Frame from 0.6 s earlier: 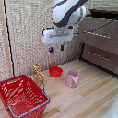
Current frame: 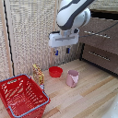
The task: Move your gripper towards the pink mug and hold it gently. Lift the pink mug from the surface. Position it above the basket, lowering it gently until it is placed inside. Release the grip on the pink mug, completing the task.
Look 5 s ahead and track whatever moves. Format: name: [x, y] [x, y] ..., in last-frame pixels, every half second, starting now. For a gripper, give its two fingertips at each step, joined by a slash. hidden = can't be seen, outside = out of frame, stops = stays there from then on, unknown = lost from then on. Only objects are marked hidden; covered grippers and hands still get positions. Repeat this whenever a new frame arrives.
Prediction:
pink mug: [73, 79] [73, 79] [73, 79] [73, 79] [73, 79] [73, 79] [73, 77] [74, 72] [75, 62] [71, 53] [61, 54]
gripper: [68, 53]/[58, 54] [77, 57]/[67, 58] [82, 61]/[72, 63] [85, 67]/[75, 68] [86, 74]/[76, 75] [85, 77]/[76, 78] [81, 75]/[78, 75] [82, 69]/[81, 69] [82, 58]/[82, 58] [78, 51]/[77, 51] [67, 52]/[67, 52]

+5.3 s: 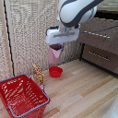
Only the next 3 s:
pink mug: [55, 54] [44, 52] [33, 59] [23, 66] [13, 75] [16, 94] [18, 103]
gripper: [61, 51]/[61, 51] [51, 48]/[50, 48] [39, 46]/[39, 46] [27, 54]/[26, 54] [19, 69]/[19, 69] [21, 87]/[20, 87] [23, 95]/[22, 95]

